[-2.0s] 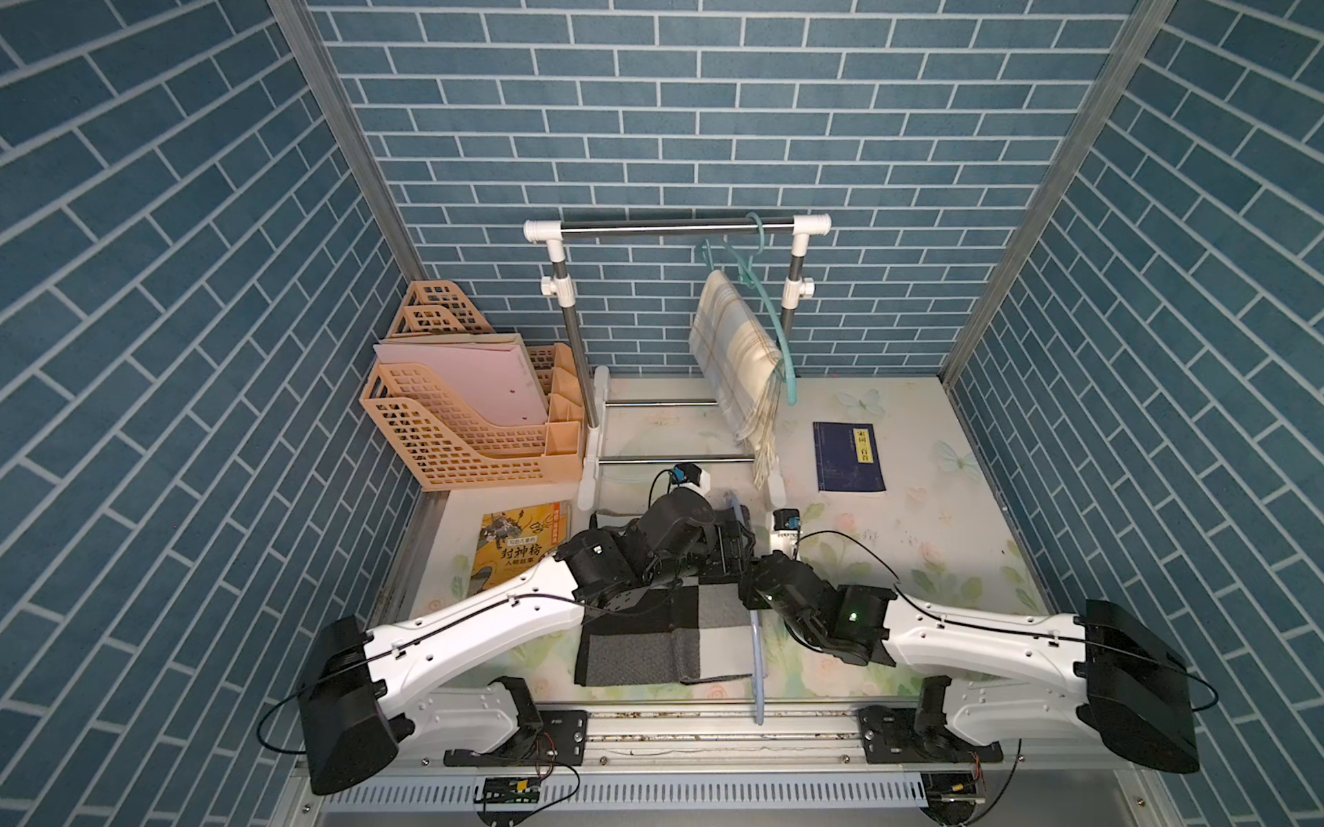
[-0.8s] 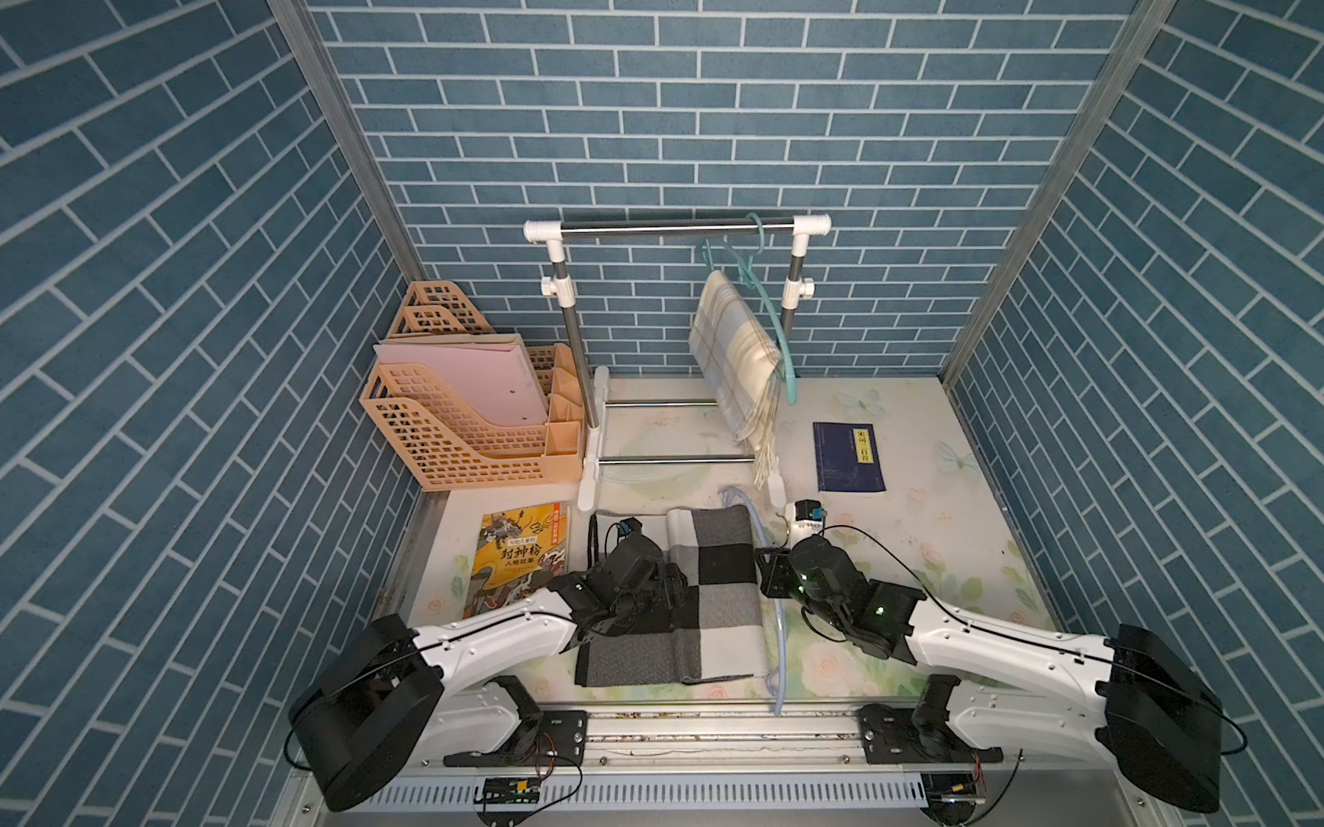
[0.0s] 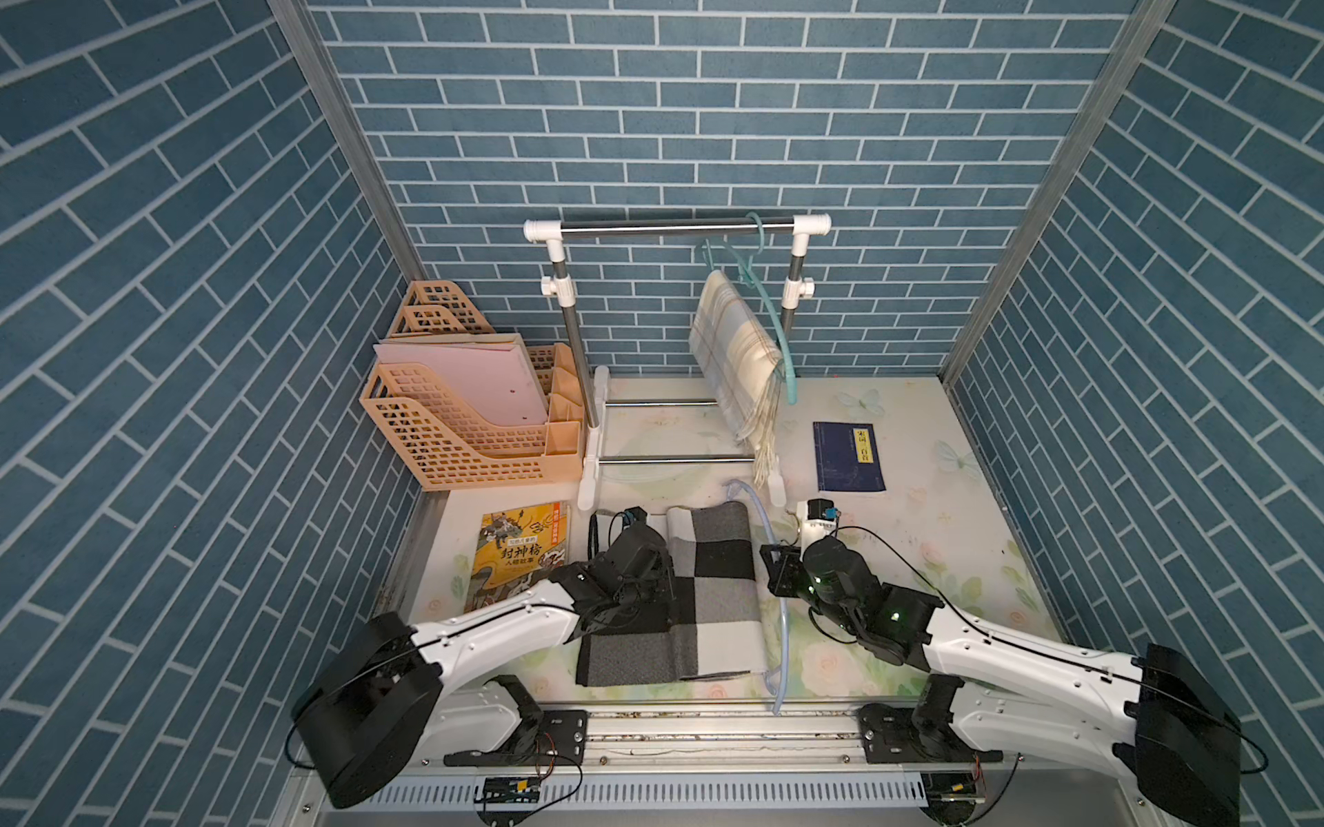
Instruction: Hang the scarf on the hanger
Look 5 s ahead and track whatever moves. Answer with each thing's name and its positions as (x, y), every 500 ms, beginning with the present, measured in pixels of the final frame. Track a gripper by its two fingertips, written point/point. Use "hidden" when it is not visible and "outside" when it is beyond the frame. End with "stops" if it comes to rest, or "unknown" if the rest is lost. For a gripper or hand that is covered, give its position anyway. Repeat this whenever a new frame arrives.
robot's left gripper: (669, 576)/(671, 575) (634, 567)/(636, 567) (618, 566)/(623, 565) (628, 609)/(668, 601) (666, 631)/(686, 627) (655, 639)/(689, 632) (666, 648)/(685, 644) (656, 636)/(658, 635) (607, 632)/(609, 630) (603, 647)/(605, 646) (602, 644)/(636, 628)

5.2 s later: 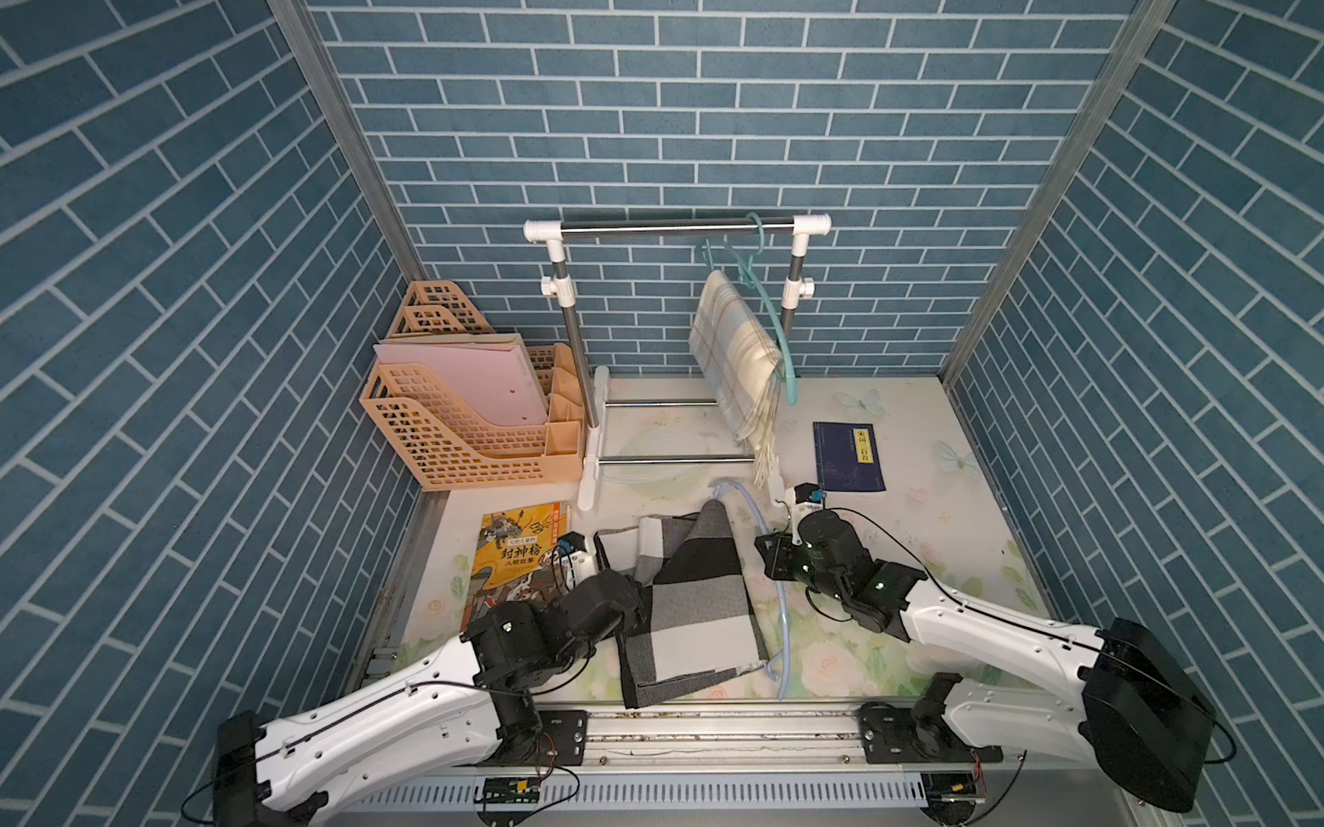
robot's left gripper: (605, 603)/(642, 589) (625, 540)/(656, 534) (639, 539)/(652, 537) (621, 528)/(623, 528) (595, 553)/(597, 552) (581, 543)/(619, 526) (627, 660)/(663, 651) (635, 675)/(652, 670) (626, 685)/(628, 684) (620, 699)/(633, 694) (637, 609)/(675, 598)

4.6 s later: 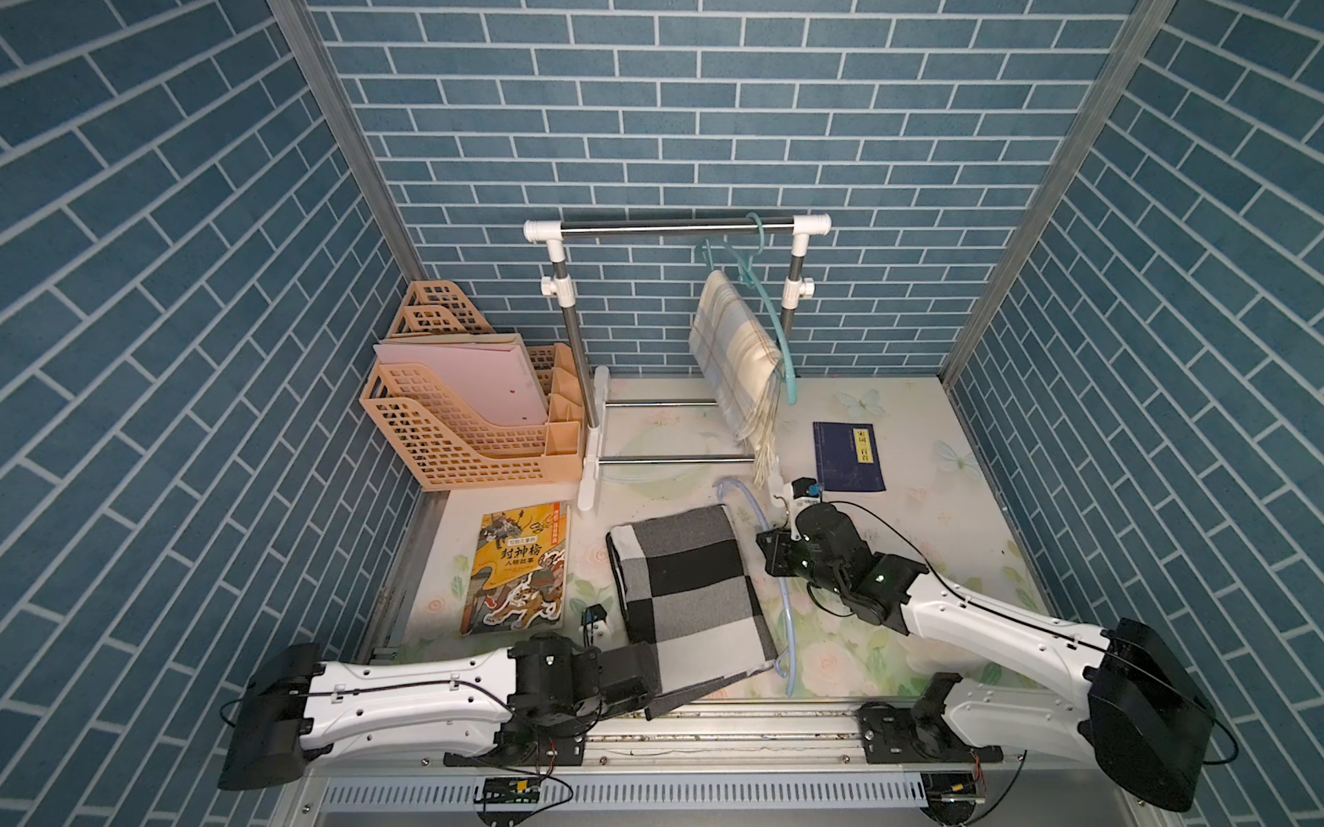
black and grey checkered scarf: (691, 606) (694, 605) (710, 592) (728, 567) (738, 554) (740, 556) (731, 527) (715, 529) (708, 521) stops
light blue hanger: (774, 581) (774, 579) (774, 553) (767, 521) (761, 505) (758, 505) (744, 481) (725, 476) (716, 453) stops
robot's left gripper: (607, 700)/(645, 688) (641, 592)/(674, 583) (672, 535)/(702, 528) (670, 485)/(700, 475) (701, 455)/(720, 443) (722, 447)/(730, 433) (726, 423)/(726, 420) (711, 425)/(711, 423) (702, 403)/(703, 400) stops
robot's right gripper: (759, 537)/(765, 538) (759, 537)/(764, 538) (755, 512)/(761, 512) (745, 480)/(751, 478) (729, 463)/(735, 460) (724, 471)/(730, 468) (719, 457)/(725, 452) (724, 478)/(767, 447) (764, 548)/(799, 516) (757, 534)/(773, 520) (759, 533)/(764, 528)

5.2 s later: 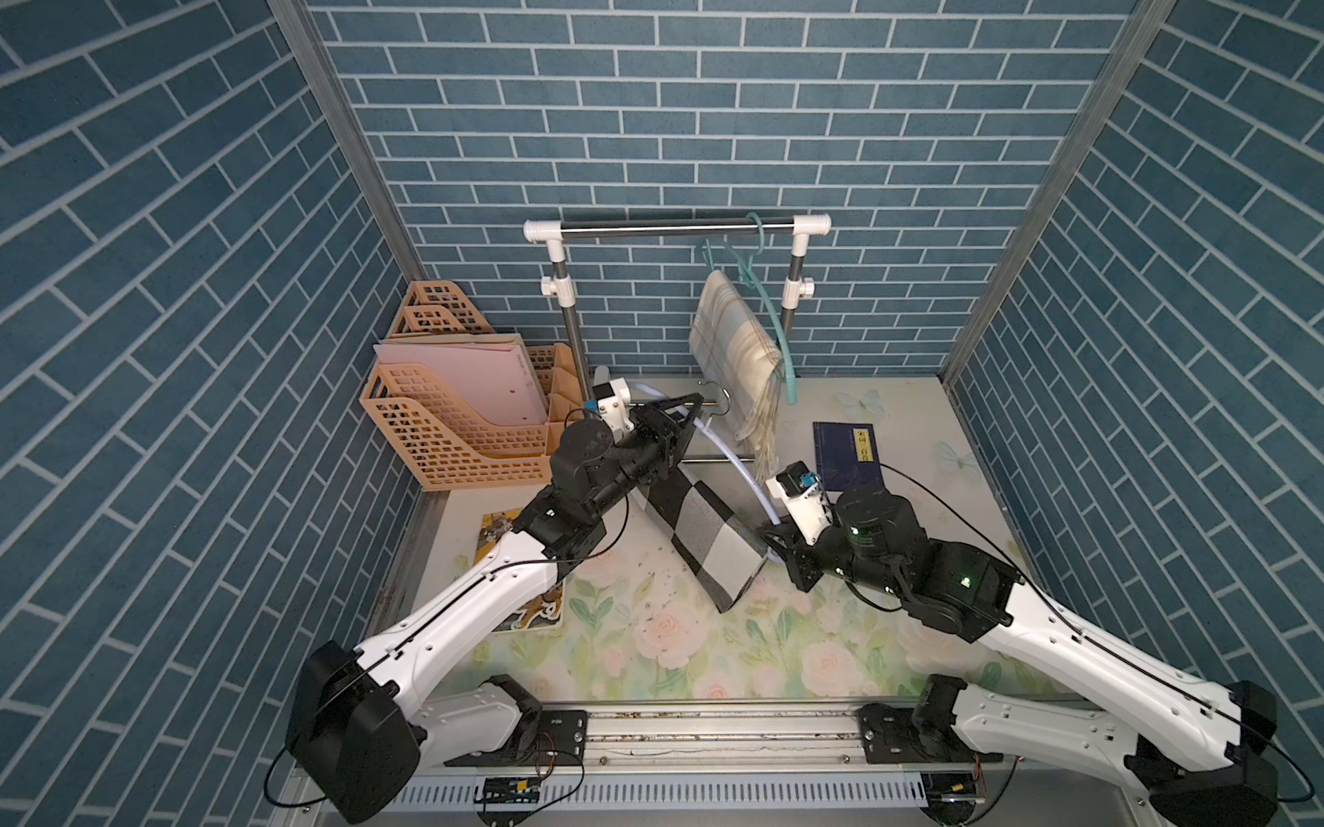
black and grey checkered scarf: (701, 523) (696, 510) (681, 462) (657, 390) (662, 388) (667, 387) (657, 359) (660, 374) (661, 378) (659, 369) (666, 393)
light blue hanger: (714, 455) (707, 444) (694, 398) (666, 322) (667, 320) (669, 322) (661, 318) (664, 328) stops
robot's left gripper: (699, 407)/(700, 396) (657, 414)/(663, 383) (556, 440)/(576, 410) (515, 470)/(538, 441) (519, 480)/(544, 451) (524, 486)/(550, 457) (520, 495)/(553, 464) (497, 506)/(546, 475) (521, 496)/(577, 493) (512, 496)/(565, 492) unknown
robot's right gripper: (759, 530)/(764, 525) (748, 515)/(754, 511) (730, 475)/(736, 471) (687, 387)/(694, 385) (675, 358)/(682, 357) (672, 347)/(680, 347) (673, 382)/(728, 376) (836, 490)/(895, 494) (878, 493)/(939, 497) (879, 495)/(935, 499) unknown

